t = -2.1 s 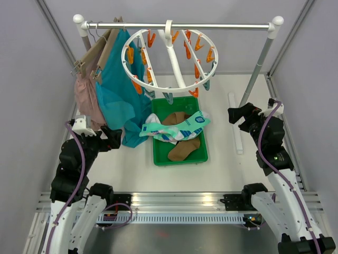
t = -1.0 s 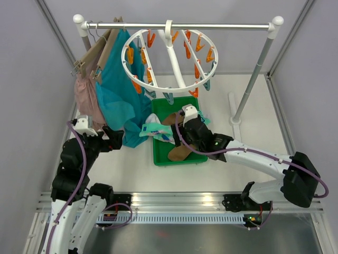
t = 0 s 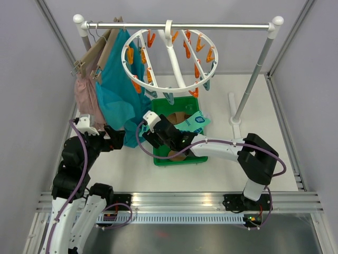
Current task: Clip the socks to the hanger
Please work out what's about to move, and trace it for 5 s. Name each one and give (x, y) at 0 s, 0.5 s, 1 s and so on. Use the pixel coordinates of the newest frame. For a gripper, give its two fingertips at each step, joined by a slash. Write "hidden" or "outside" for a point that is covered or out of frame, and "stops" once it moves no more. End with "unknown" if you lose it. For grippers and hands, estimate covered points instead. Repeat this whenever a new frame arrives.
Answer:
mint green patterned sock: (178, 127) (178, 127) (178, 127) (179, 127) (180, 126) (184, 128) (176, 138) (167, 143) (167, 134) (166, 135) (165, 136)
robot's left gripper: (106, 132)/(124, 131) (107, 132)/(124, 131) (106, 132)/(124, 131) (106, 133)/(124, 132) (110, 132)/(127, 132) (126, 122)/(139, 127) (139, 111)/(147, 122) (150, 111)/(153, 130) (155, 112)/(157, 132) (157, 114)/(157, 135) (159, 120)/(159, 124)
robot's right gripper: (152, 137)/(162, 126) (146, 137)/(154, 126) (145, 139)/(152, 128) (147, 134)/(150, 129) (153, 134)/(153, 134) (163, 128)/(163, 128) (175, 122)/(175, 122) (168, 123)/(168, 123) (162, 123)/(162, 123) stops

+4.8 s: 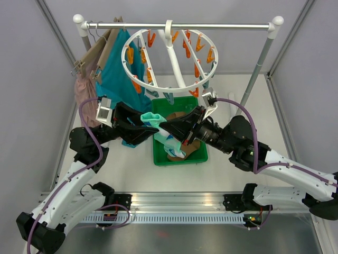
mint green patterned sock: (165, 135) (164, 138) (161, 138) (161, 138) (161, 138) (161, 139) (164, 138) (174, 137) (175, 133) stops
robot's left gripper: (158, 117)/(159, 127) (160, 124)/(160, 124) (159, 125)/(159, 125) (158, 127)/(158, 127) (158, 128)/(158, 128) (158, 128)/(158, 128) (162, 127)/(162, 127) (182, 117)/(182, 117) (184, 110)/(184, 110) stops
robot's right gripper: (161, 123)/(161, 123) (162, 122)/(164, 119) (190, 111)/(202, 105) (192, 105)/(207, 100) (190, 96)/(205, 89) (187, 90)/(203, 84) (190, 87)/(197, 84) (186, 90)/(191, 88) (184, 91)/(190, 89) stops

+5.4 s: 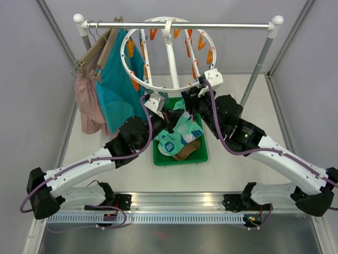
mint green patterned sock: (175, 130) (176, 125) (174, 122) (159, 120) (142, 117) (142, 117) (142, 117) (142, 117) (142, 117) (141, 118) (140, 121)
mint green patterned sock: (177, 134) (177, 134) (177, 134) (177, 134) (177, 134) (177, 134) (177, 134) (177, 134) (178, 133) (181, 131) (186, 129)
robot's left gripper: (183, 109)/(183, 109) (182, 104)/(182, 104) (179, 101)/(179, 101) (157, 90)/(157, 90) (137, 89)/(137, 89) (136, 89)/(136, 89) (136, 89)/(136, 89) (136, 89)/(136, 89) (136, 89)/(136, 89) (137, 90)/(137, 90) (133, 94)/(139, 94)
robot's right gripper: (183, 91)/(188, 89) (183, 91)/(188, 89) (179, 96)/(196, 90) (189, 106)/(202, 101) (168, 128)/(176, 123) (161, 139)/(169, 133) (158, 144)/(167, 136) (158, 142)/(168, 135) (161, 139)/(165, 136) (167, 135)/(167, 135) (178, 130)/(178, 130)

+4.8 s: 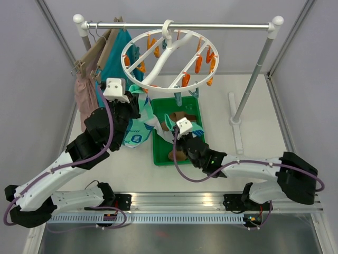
mint green patterned sock: (140, 119) (143, 121) (148, 121) stops
mint green patterned sock: (184, 129) (187, 132) (187, 137) (190, 148) (186, 154) (181, 156) (176, 149) (175, 141) (174, 142) (170, 140) (167, 141)
round white clip hanger: (170, 60) (172, 58) (174, 54) stops
robot's left gripper: (134, 92)/(138, 92) (138, 99)/(147, 103) (159, 113)/(169, 123) (173, 114)/(182, 130) (174, 110)/(175, 126) (177, 119)/(172, 137) (179, 126)/(173, 143) (179, 127)/(173, 143) (180, 130)/(179, 134) (178, 127)/(178, 128) (172, 130)/(172, 130)
robot's right gripper: (173, 131)/(173, 131) (188, 129)/(188, 129) (191, 129)/(191, 129) (191, 141)/(191, 141) (190, 150)/(190, 150) (183, 150)/(183, 150) (180, 140)/(180, 140) (179, 132)/(179, 132) (177, 133)/(177, 133) (183, 129)/(190, 120) (189, 109)/(203, 101)

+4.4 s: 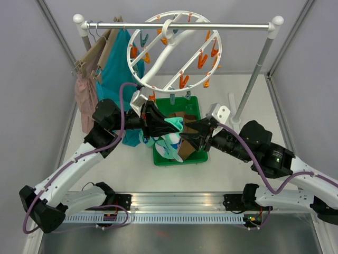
mint green patterned sock: (171, 140) (168, 141) (165, 142) (164, 142) (164, 142) (164, 142) (164, 142) (169, 138) (172, 133) (172, 126) (174, 127)
robot's left gripper: (179, 128)/(179, 128) (172, 130)/(172, 130) (170, 132)/(170, 132) (169, 133)/(169, 133) (169, 133)/(169, 133) (169, 133)/(169, 133) (169, 133)/(169, 133) (175, 123)/(175, 123) (178, 113)/(178, 113) (179, 109)/(179, 109) (181, 109)/(181, 109)
robot's right gripper: (180, 133)/(185, 123) (187, 112)/(201, 103) (189, 104)/(202, 93) (182, 105)/(193, 93) (181, 101)/(192, 90) (180, 97)/(191, 87) (182, 94)/(188, 89) (182, 92)/(184, 91) (179, 93)/(181, 92) stops

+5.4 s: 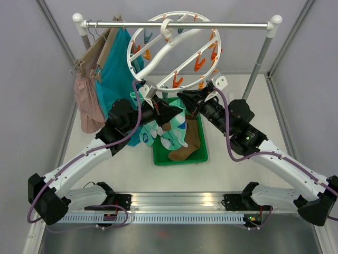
mint green patterned sock: (146, 120) (147, 120) (143, 120) (133, 119) (129, 116) (129, 115) (129, 115) (129, 115) (130, 116) (133, 118) (135, 119)
mint green patterned sock: (175, 126) (174, 127) (164, 122) (145, 118) (138, 118) (137, 118) (137, 118) (137, 118) (139, 119) (144, 121) (148, 122)
brown sock: (187, 141) (187, 141) (187, 141) (187, 141) (187, 141) (187, 141) (187, 141) (187, 141) (187, 141) (191, 139) (194, 138)
round white clip hanger: (174, 52) (174, 52) (174, 55) (172, 60) (171, 61) (171, 61) (171, 61) (171, 61) (172, 61) (174, 56) (175, 52)
robot's left gripper: (182, 108)/(182, 109) (181, 108)/(181, 108) (164, 97)/(164, 97) (138, 91)/(138, 91) (132, 91)/(132, 91) (132, 91)/(132, 91) (133, 91)/(134, 91) (133, 91)/(134, 91) (134, 92)/(139, 91) (135, 92)/(142, 92) (150, 103)/(157, 109)
robot's right gripper: (179, 93)/(181, 91) (175, 97)/(184, 91) (179, 105)/(194, 95) (182, 120)/(196, 113) (185, 126)/(196, 123) (184, 120)/(192, 118) (186, 124)/(193, 123) (191, 126)/(191, 126) (190, 122)/(190, 122) (193, 119)/(193, 119) (196, 122)/(196, 122)

